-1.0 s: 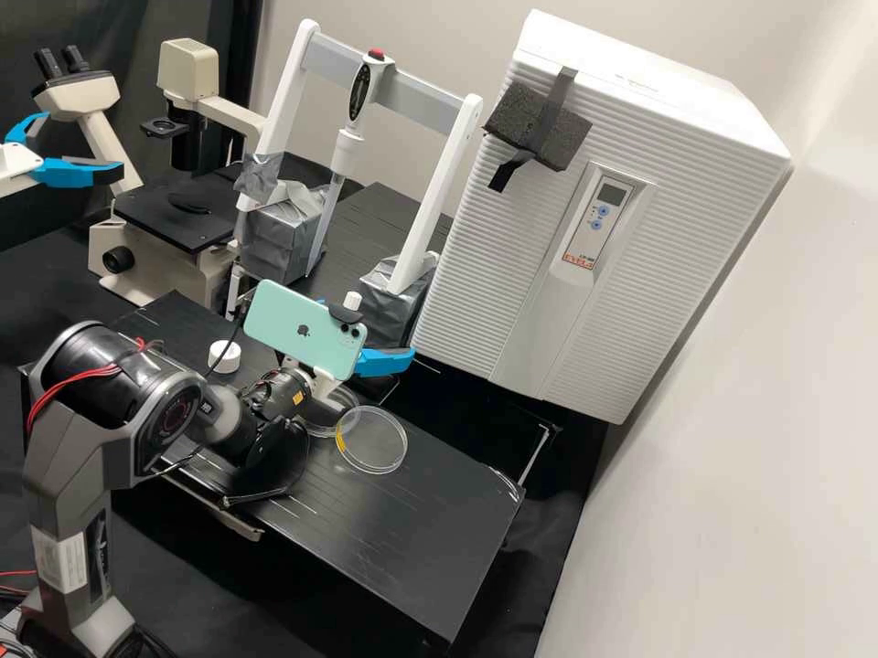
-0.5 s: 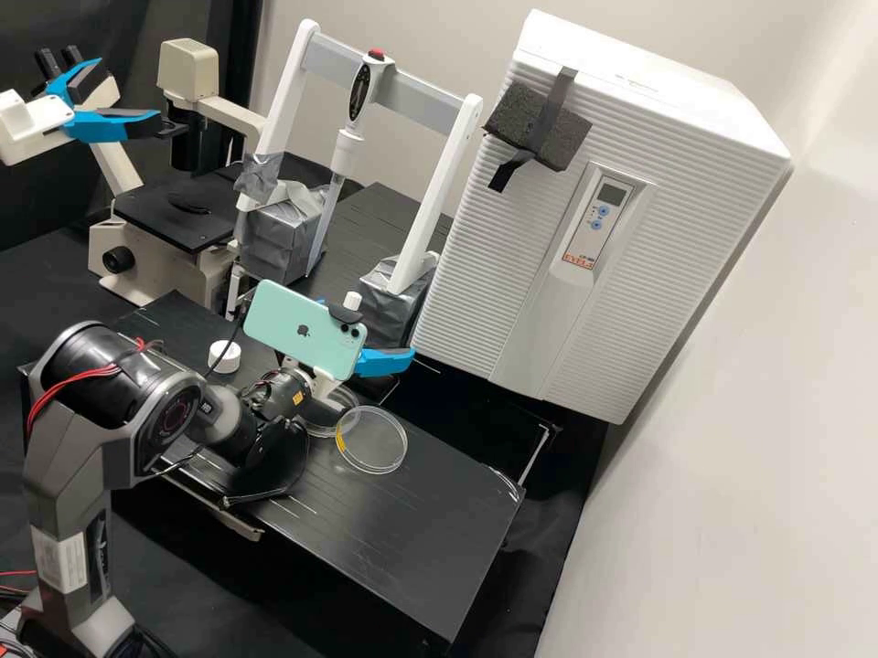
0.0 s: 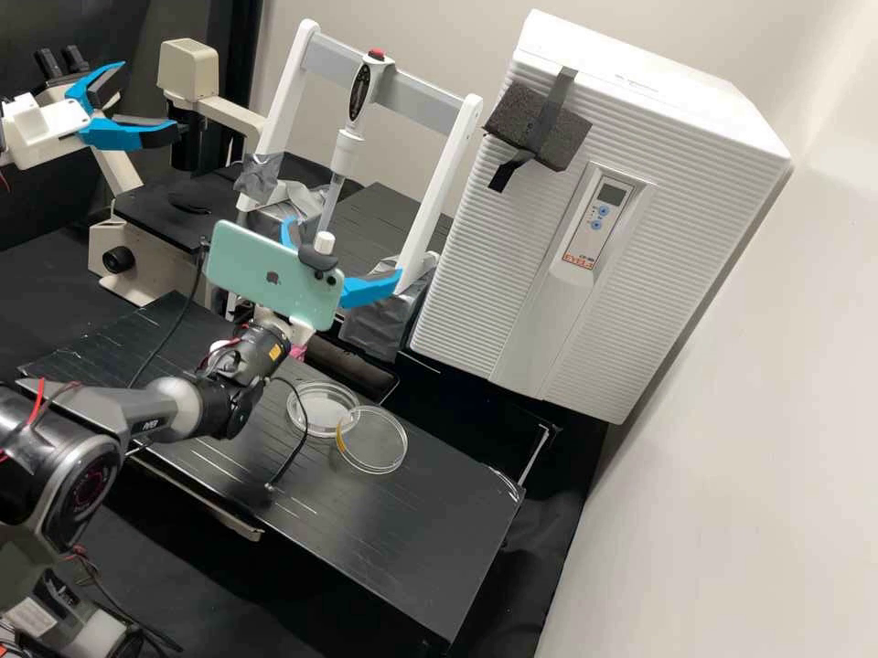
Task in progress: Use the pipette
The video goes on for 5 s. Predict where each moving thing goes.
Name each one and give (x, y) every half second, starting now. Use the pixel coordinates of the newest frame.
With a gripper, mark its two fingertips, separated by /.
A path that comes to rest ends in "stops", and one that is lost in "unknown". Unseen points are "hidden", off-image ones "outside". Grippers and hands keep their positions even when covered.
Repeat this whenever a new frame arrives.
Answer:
robot's left gripper: (148, 132)/(106, 77) (159, 165)/(115, 116) (159, 173)/(113, 122) (158, 177)/(113, 126) (158, 177)/(113, 126) (158, 177)/(113, 126) (157, 182)/(112, 131) (157, 182)/(112, 131) (157, 182)/(112, 131) (157, 182)/(112, 132) (160, 203)/(120, 150)
robot's right gripper: (396, 272)/(298, 222) (402, 196)/(300, 150) (401, 169)/(302, 129) (376, 148)/(350, 138) (370, 154)/(345, 144) (370, 154)/(345, 145) (367, 151)/(342, 141) (365, 150)/(340, 141) (365, 151)/(340, 141) (367, 138)/(341, 128) (356, 149)/(330, 134)

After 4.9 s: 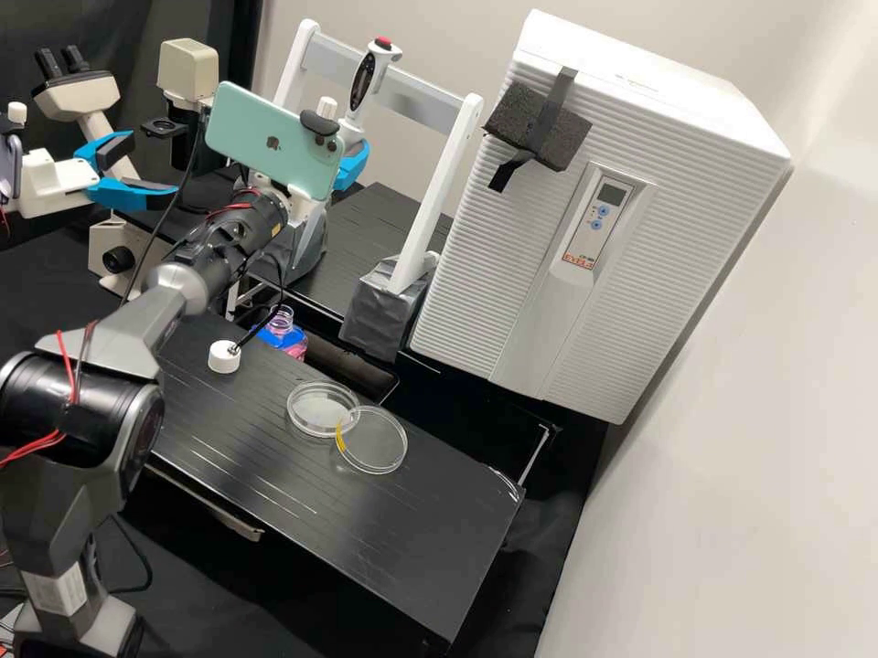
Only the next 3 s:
white pipette with red button: (346, 138) (327, 166) (320, 184) (315, 204) (311, 223) (309, 233) (317, 218)
robot's left gripper: (159, 196)/(117, 144) (165, 270)/(138, 211) (155, 301)/(133, 239) (154, 308)/(133, 245) (152, 310)/(131, 247) stops
robot's right gripper: (360, 145)/(335, 130) (344, 172)/(318, 158) (339, 186)/(313, 172) (334, 201)/(310, 189) (329, 221)/(305, 209) (325, 234)/(302, 222) (338, 207)/(314, 193)

